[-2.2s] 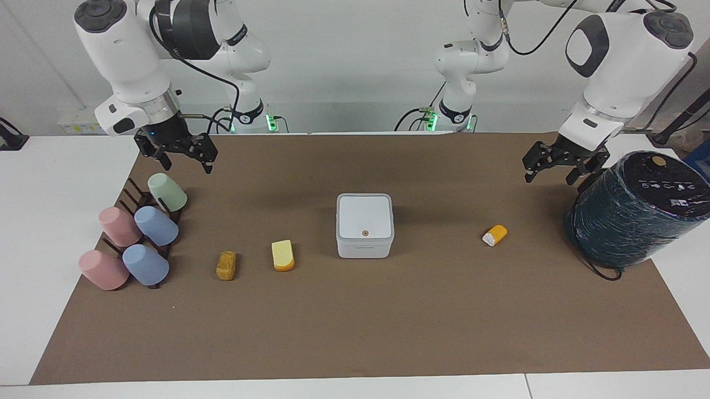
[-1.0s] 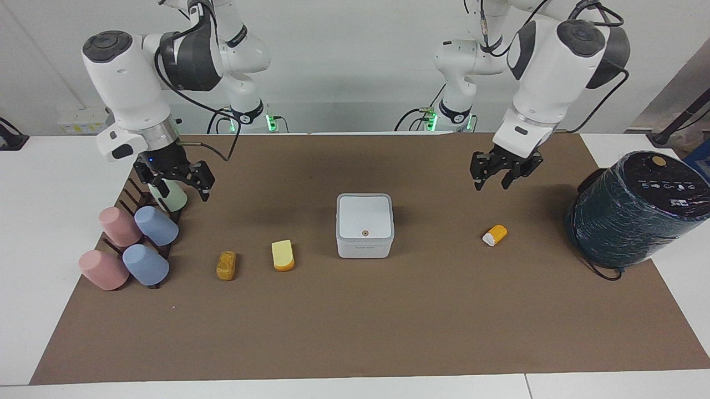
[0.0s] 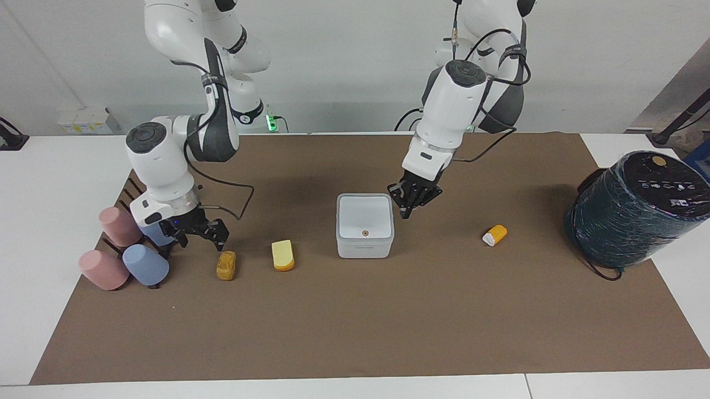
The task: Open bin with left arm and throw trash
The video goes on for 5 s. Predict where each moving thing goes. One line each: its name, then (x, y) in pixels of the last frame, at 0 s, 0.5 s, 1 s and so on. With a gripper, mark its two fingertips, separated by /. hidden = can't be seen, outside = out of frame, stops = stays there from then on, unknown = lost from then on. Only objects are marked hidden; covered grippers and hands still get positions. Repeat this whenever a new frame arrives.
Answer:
brown bread piece: (226, 265) (225, 265) (213, 268) (218, 246) (228, 224) (324, 225) (357, 222) stops
small orange bottle with white cap: (495, 235) (495, 235) (495, 235) (495, 235) (495, 235) (495, 235) (495, 235) (495, 235) (495, 235) (494, 234) (481, 230)
robot's left gripper: (400, 219)/(400, 219) (377, 231)/(377, 231) (371, 233)/(372, 233) (392, 217)/(392, 217) (440, 225)/(440, 225) (499, 239)/(509, 239) (496, 229)/(529, 239) (494, 229)/(522, 243) (484, 226)/(508, 242) (485, 228)/(499, 238) (486, 231)/(499, 238)
robot's right gripper: (188, 248)/(221, 251) (208, 263)/(235, 265) (211, 267)/(225, 268) (196, 231)/(212, 232) (259, 225)/(275, 224) (334, 229)/(349, 227) (354, 223)/(375, 221) (336, 223)/(369, 222) (277, 246)/(310, 242) (261, 250)/(293, 246) (269, 255)/(291, 251)

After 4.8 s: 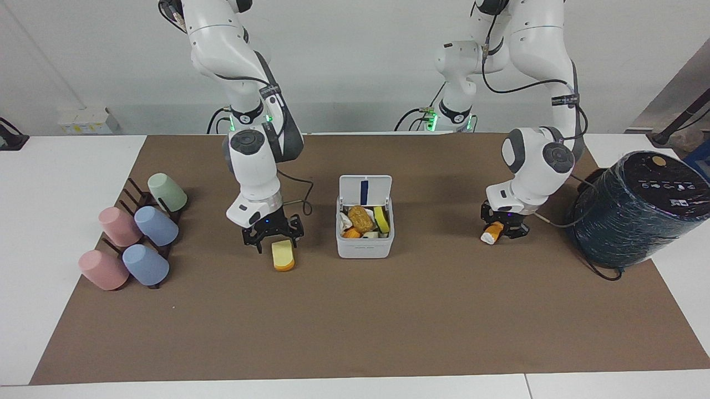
yellow food wedge: (283, 255) (280, 257) (267, 243) (265, 226) (287, 222) (314, 221) (341, 222) (360, 219) (356, 223) (355, 224) (359, 228)
small orange bottle with white cap: (493, 233) (463, 225) (404, 212) (375, 212) stops
robot's left gripper: (487, 231)/(499, 238) (456, 223)/(470, 227) (390, 212)/(404, 211) (363, 212)/(377, 211) (358, 209)/(384, 207) (401, 207)/(429, 200) (484, 216)/(512, 210) (538, 202)/(573, 197) (548, 182)/(585, 177) stops
robot's right gripper: (263, 253)/(294, 248) (276, 255)/(284, 254) (263, 235)/(265, 235) (262, 220)/(265, 220) (284, 216)/(286, 216) (311, 215)/(313, 214) (353, 215)/(355, 214) (361, 213)/(373, 212) (348, 211)/(381, 209) (322, 216)/(356, 217) (237, 206)/(274, 208)

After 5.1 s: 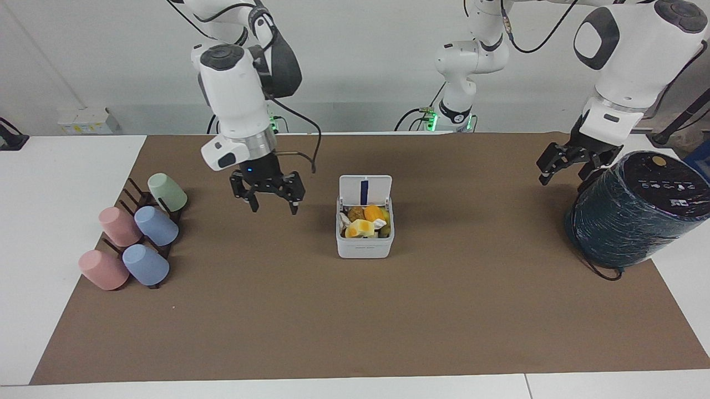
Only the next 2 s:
robot's right gripper: (224, 203)/(261, 205) (179, 185)/(218, 187) (175, 177)/(215, 181) stops

